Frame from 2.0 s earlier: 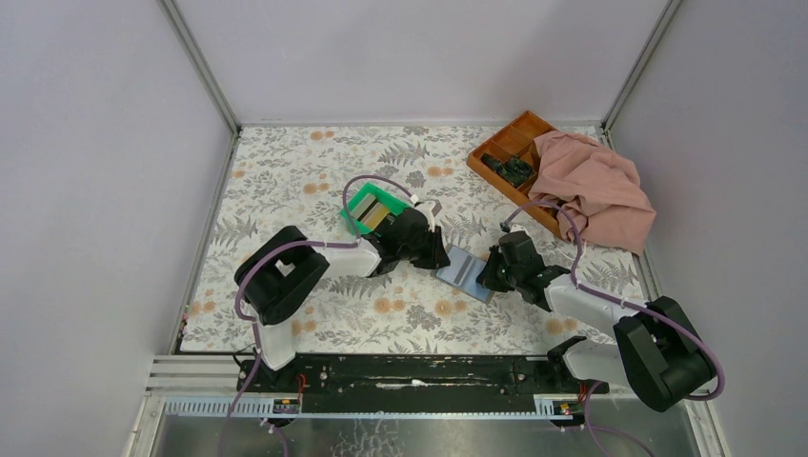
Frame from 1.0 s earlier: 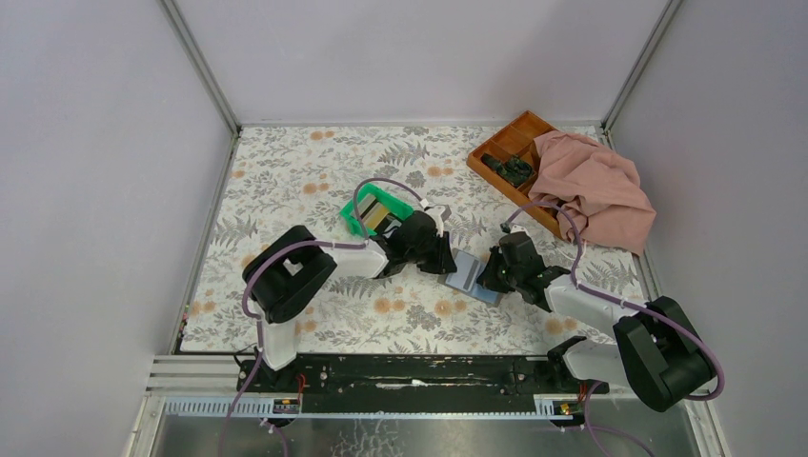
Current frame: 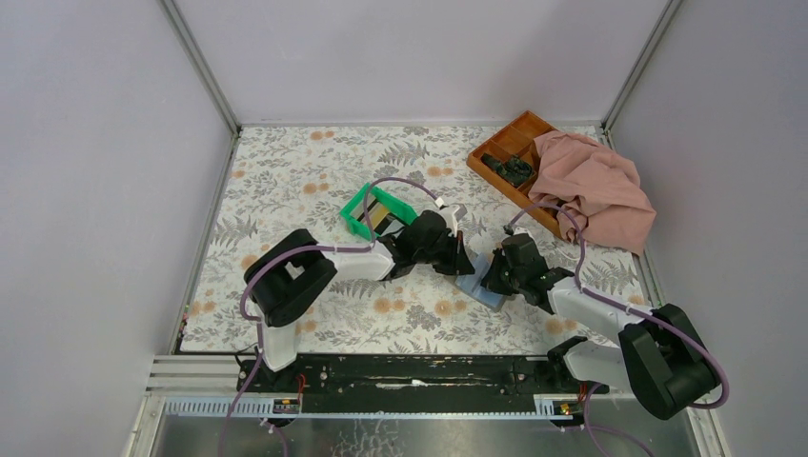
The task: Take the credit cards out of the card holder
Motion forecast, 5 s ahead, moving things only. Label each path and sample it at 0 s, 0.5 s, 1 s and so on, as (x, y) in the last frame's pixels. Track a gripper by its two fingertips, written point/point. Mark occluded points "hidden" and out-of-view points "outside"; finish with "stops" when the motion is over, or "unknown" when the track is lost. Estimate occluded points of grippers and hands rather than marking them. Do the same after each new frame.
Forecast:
robot's left gripper: (474, 271)/(474, 271) (478, 275)/(478, 275) (481, 278)/(481, 278) (481, 279)/(481, 279) (472, 276)/(472, 276) (440, 265)/(453, 266) (460, 268)/(460, 268) (459, 269)/(459, 269) (454, 271)/(455, 271) stops
robot's right gripper: (483, 281)/(483, 281) (487, 278)/(487, 278) (494, 272)/(495, 273) (494, 282)/(494, 282) (483, 268)/(483, 268) (479, 263)/(479, 263) stops

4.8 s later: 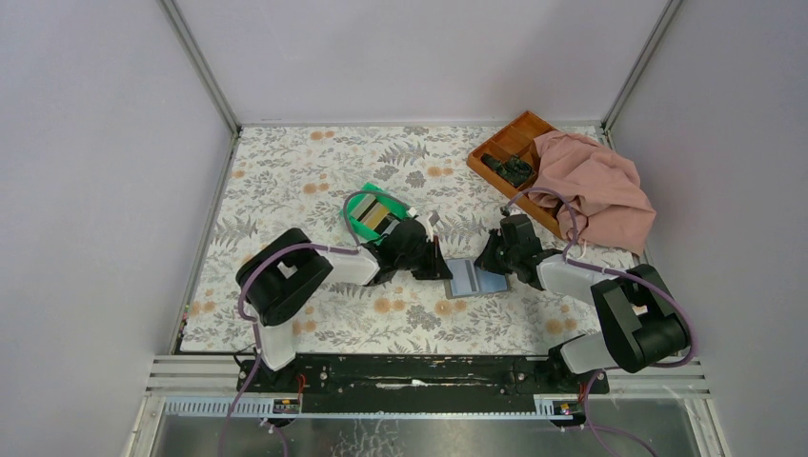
robot's left gripper: (452, 276)/(452, 276) (454, 275)/(454, 275) (458, 274)/(459, 274) (466, 266)/(466, 266) (455, 276)/(459, 275) stops

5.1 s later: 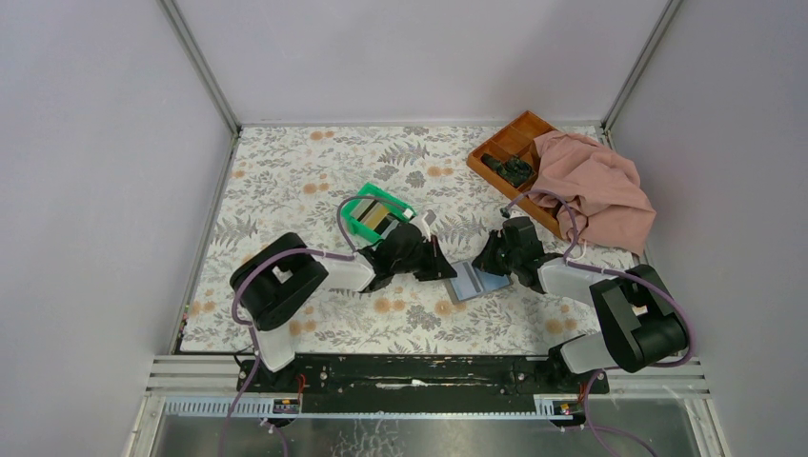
robot's left gripper: (456, 274)/(457, 274) (453, 279)/(454, 279) (456, 279)/(457, 279) (460, 275)/(461, 275) (461, 270)/(462, 270) (429, 248)/(431, 248) (411, 256)/(414, 255) (408, 259)/(410, 258) (407, 261)/(409, 261) stops
robot's right gripper: (474, 262)/(474, 262) (474, 262)/(474, 262) (474, 262)/(474, 262) (474, 263)/(474, 263) (478, 271)/(478, 271) (464, 273)/(490, 269) (465, 275)/(492, 271) (462, 279)/(489, 274) stops

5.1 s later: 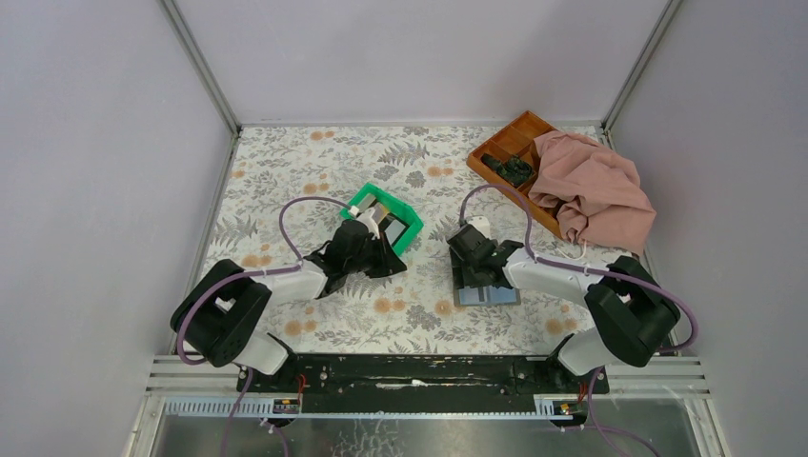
blue-grey card holder: (486, 285) (486, 284) (484, 287) (474, 290) stops
robot's right gripper: (461, 279)/(486, 275) (462, 278)/(484, 274) (462, 278)/(482, 275) (457, 279)/(475, 277) (452, 281)/(475, 278) (448, 282)/(474, 277) (453, 282)/(471, 279) (449, 283)/(474, 277) stops

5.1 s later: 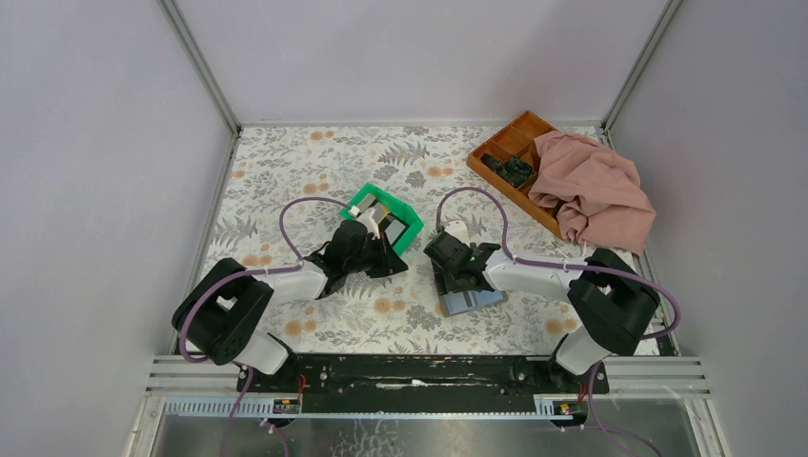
blue-grey card holder: (471, 292) (463, 293) (456, 295) (454, 295) (454, 295) (451, 288) stops
robot's left gripper: (406, 266)/(408, 266) (406, 267)/(408, 266) (406, 267)/(408, 266) (411, 267)/(413, 267) (408, 244)/(436, 251) (397, 249)/(426, 253) (417, 256)/(420, 257) (428, 278)/(428, 278) (427, 290)/(427, 290) stops
robot's right gripper: (446, 284)/(468, 278) (447, 283)/(465, 278) (450, 281)/(452, 281) (441, 278)/(457, 274) (461, 297)/(461, 297) (451, 307)/(451, 307) (449, 260)/(453, 259) (455, 274)/(455, 274) (452, 282)/(452, 282) stops

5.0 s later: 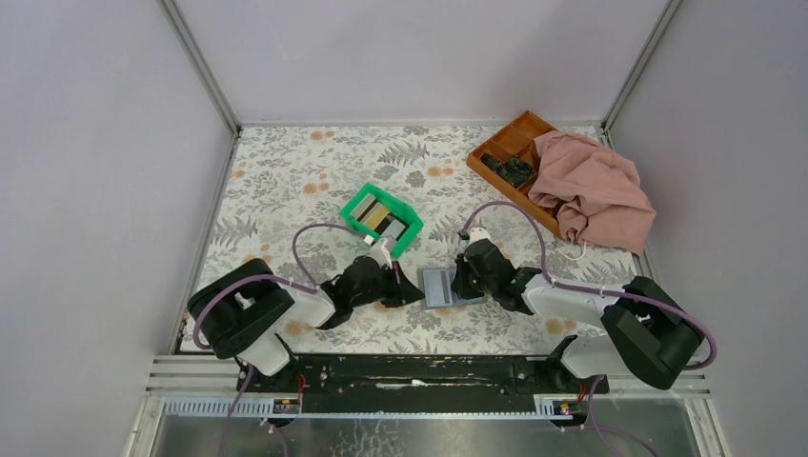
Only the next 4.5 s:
robot's left gripper: (424, 295)/(424, 295) (425, 297)/(425, 297) (428, 297)/(428, 297) (427, 292)/(427, 292) (427, 294)/(427, 294) (427, 294)/(427, 294) (429, 296)/(429, 296) (431, 294)/(431, 294) (442, 285)/(442, 285) (449, 279)/(449, 279)

